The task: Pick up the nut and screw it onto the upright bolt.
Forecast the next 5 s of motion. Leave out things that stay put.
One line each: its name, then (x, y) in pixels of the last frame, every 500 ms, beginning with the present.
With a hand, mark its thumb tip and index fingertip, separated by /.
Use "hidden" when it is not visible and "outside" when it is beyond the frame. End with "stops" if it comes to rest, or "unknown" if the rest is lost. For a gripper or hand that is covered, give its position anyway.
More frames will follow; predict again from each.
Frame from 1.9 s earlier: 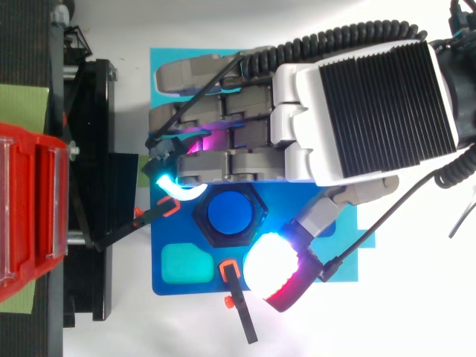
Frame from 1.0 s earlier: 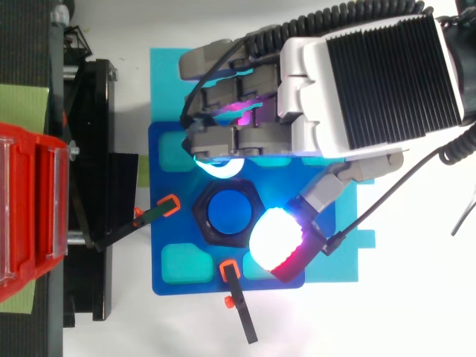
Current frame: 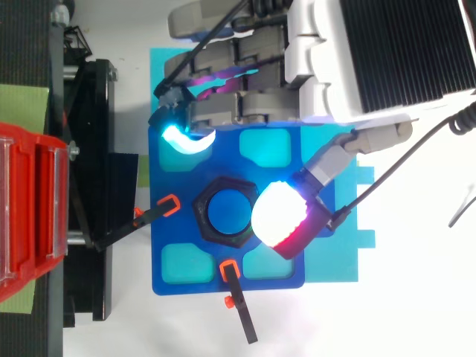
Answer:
robot hand: (269, 213)/(192, 144) (263, 256)/(179, 187) (263, 255)/(187, 186) (263, 254)/(196, 185) (267, 225)/(225, 161) (266, 224)/(196, 156) (259, 257)/(169, 185) (256, 282)/(164, 210) (263, 278)/(177, 211) (272, 250)/(199, 184) (275, 229)/(219, 167)

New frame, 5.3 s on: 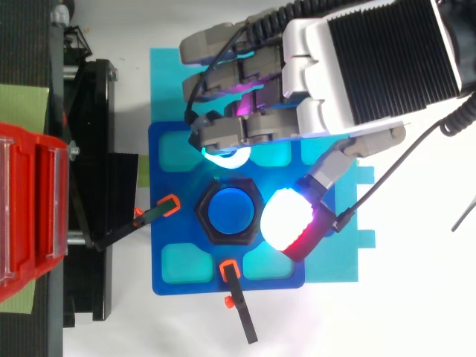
robot hand: (277, 218)/(231, 159) (269, 247)/(181, 174) (269, 261)/(180, 191) (270, 275)/(179, 207) (271, 285)/(179, 219) (274, 276)/(185, 213) (284, 247)/(207, 183) (289, 225)/(232, 169) (287, 227)/(197, 165) (270, 274)/(159, 207) (267, 277)/(163, 213)

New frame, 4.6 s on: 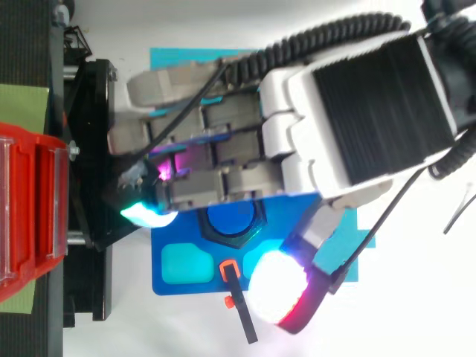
robot hand: (266, 285)/(152, 218) (267, 275)/(166, 212) (268, 265)/(180, 205) (271, 252)/(194, 193) (273, 236)/(208, 176) (269, 229)/(212, 167) (264, 244)/(195, 181) (260, 269)/(169, 208) (263, 275)/(170, 216) (268, 262)/(185, 203) (270, 246)/(198, 185)

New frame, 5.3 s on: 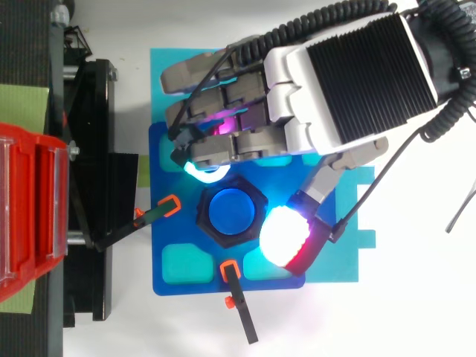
robot hand: (275, 234)/(211, 173) (279, 215)/(225, 155) (280, 205)/(201, 145) (267, 244)/(171, 185) (263, 266)/(170, 208) (268, 267)/(183, 209) (275, 251)/(195, 193) (278, 232)/(208, 177) (278, 221)/(216, 170) (280, 214)/(191, 155) (274, 226)/(164, 163)

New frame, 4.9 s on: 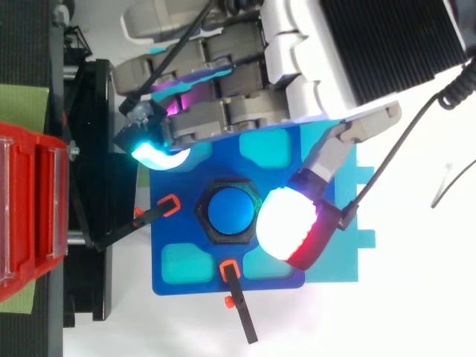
robot hand: (274, 222)/(164, 160) (273, 247)/(168, 186) (271, 271)/(173, 213) (271, 261)/(187, 203) (273, 249)/(196, 190) (278, 227)/(219, 170) (282, 209)/(231, 152) (279, 221)/(196, 162) (276, 237)/(165, 180) (279, 238)/(174, 181) (282, 238)/(183, 183)

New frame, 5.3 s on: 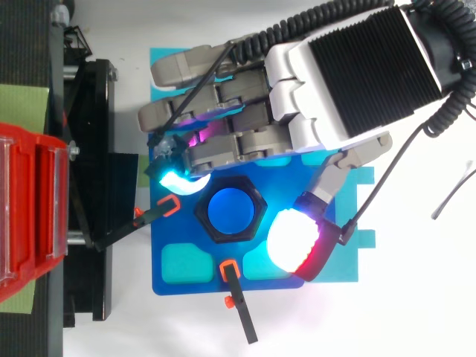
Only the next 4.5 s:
robot hand: (283, 239)/(189, 184) (285, 232)/(197, 178) (286, 226)/(201, 171) (288, 219)/(205, 164) (280, 239)/(184, 185) (274, 256)/(171, 203) (275, 254)/(180, 200) (277, 248)/(191, 193) (279, 235)/(204, 178) (282, 225)/(212, 170)

